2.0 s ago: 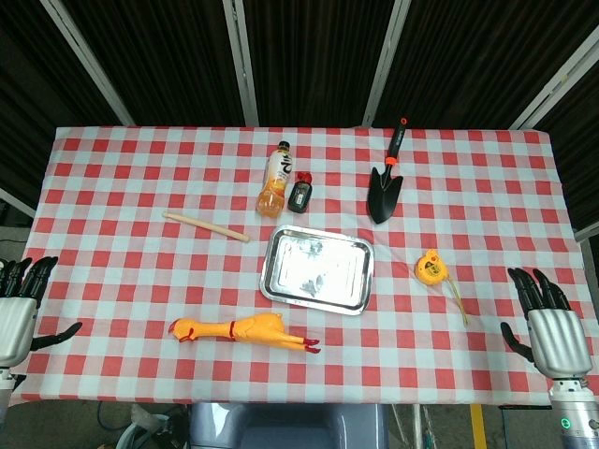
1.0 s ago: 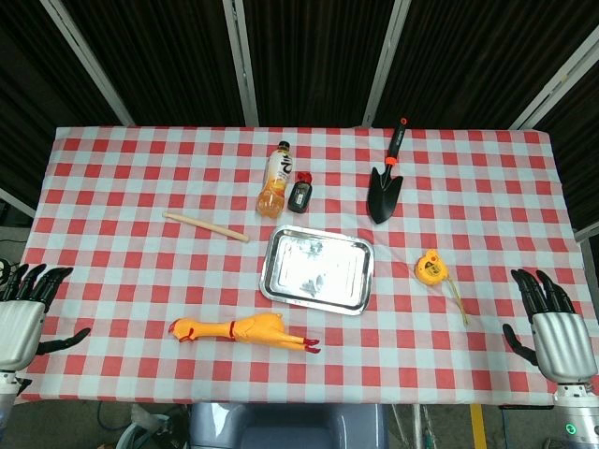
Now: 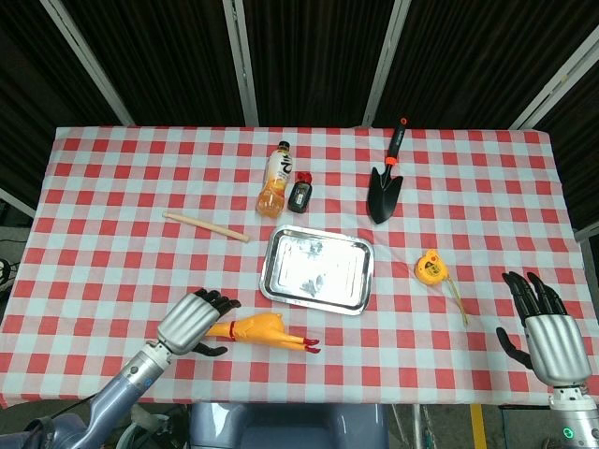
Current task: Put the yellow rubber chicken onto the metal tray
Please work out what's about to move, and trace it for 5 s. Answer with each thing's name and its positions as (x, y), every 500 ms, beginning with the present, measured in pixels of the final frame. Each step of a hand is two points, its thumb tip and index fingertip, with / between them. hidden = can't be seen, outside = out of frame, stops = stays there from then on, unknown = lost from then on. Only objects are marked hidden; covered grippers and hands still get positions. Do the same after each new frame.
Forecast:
yellow rubber chicken: (246, 331) (246, 331) (246, 331) (246, 330) (252, 321) (265, 279) (300, 260) (335, 265) (343, 269) (344, 266) (349, 267)
left robot hand: (226, 349)/(240, 304) (235, 347)/(244, 307) (239, 348)/(248, 311) (241, 343)/(249, 314) (249, 329)/(254, 305) (260, 288)/(268, 260) (296, 269)/(306, 240) (332, 274)/(343, 245) (341, 279)/(352, 251) (341, 275)/(351, 246) (346, 278)/(357, 248)
right robot hand: (498, 328)/(504, 273) (505, 330)/(512, 276) (511, 333)/(518, 279) (510, 336)/(513, 281) (503, 330)/(507, 274) (455, 316)/(455, 256) (409, 301)/(408, 238) (384, 289)/(382, 229) (381, 288)/(377, 230) (378, 294)/(372, 237) (371, 293)/(362, 238)

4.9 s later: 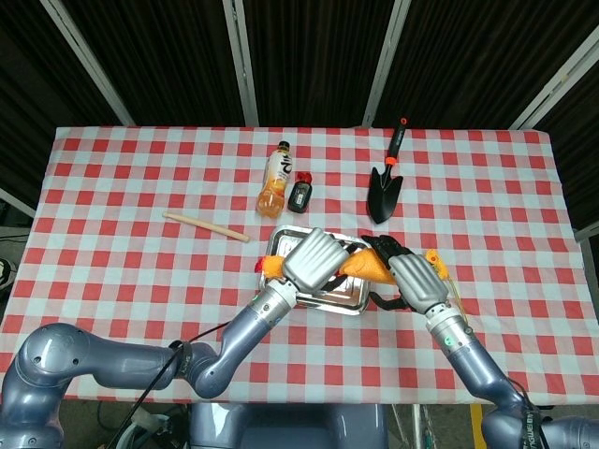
yellow rubber chicken: (348, 267) (350, 271) (348, 271) (347, 271) (348, 270) (347, 270) (343, 268) (344, 270) (346, 272) (341, 273) (333, 273)
left robot hand: (345, 277)/(357, 247) (348, 280)/(357, 251) (345, 282)/(355, 253) (344, 283)/(354, 254) (345, 283)/(354, 254) (343, 281)/(352, 253) (340, 278)/(349, 249) (340, 279)/(350, 251) (343, 282)/(351, 254) (340, 282)/(348, 254) (332, 282)/(339, 254)
right robot hand: (371, 294)/(362, 237) (371, 288)/(361, 244) (371, 286)/(364, 249) (371, 285)/(367, 250) (376, 282)/(373, 249) (381, 286)/(376, 250) (390, 285)/(377, 242) (392, 285)/(380, 251) (396, 285)/(387, 258) (396, 291)/(387, 258) (406, 302)/(396, 235)

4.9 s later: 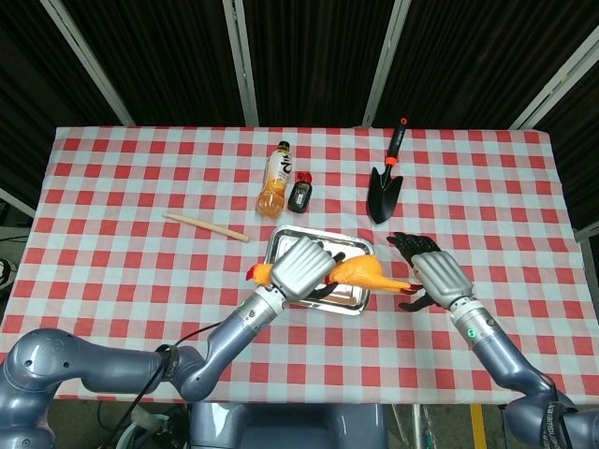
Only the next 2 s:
yellow rubber chicken: (336, 274) (319, 269) (324, 269) (330, 271) (328, 271)
left robot hand: (336, 283)/(343, 254) (317, 278)/(321, 250) (321, 278)/(322, 251) (326, 288)/(335, 244) (277, 280)/(284, 216)
right robot hand: (400, 305)/(387, 239) (432, 291)/(430, 222) (445, 285)/(449, 215) (448, 286)/(454, 216) (464, 286)/(474, 216)

